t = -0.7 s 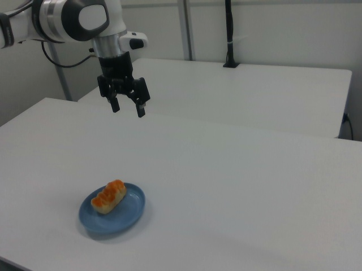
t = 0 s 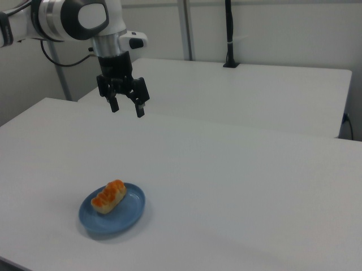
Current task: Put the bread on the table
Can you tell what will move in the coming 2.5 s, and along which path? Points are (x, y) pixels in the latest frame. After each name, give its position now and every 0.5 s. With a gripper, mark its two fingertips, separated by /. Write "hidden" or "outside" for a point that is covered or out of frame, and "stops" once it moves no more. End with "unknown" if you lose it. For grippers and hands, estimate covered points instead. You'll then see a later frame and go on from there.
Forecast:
orange-topped bread roll: (109, 197) (109, 197) (109, 197) (112, 194) (134, 175) (157, 157)
gripper: (142, 117)/(118, 112) (125, 139)/(101, 134) (121, 180)/(98, 175) (116, 202)/(99, 197) (124, 177)/(112, 175) (166, 155)/(153, 153)

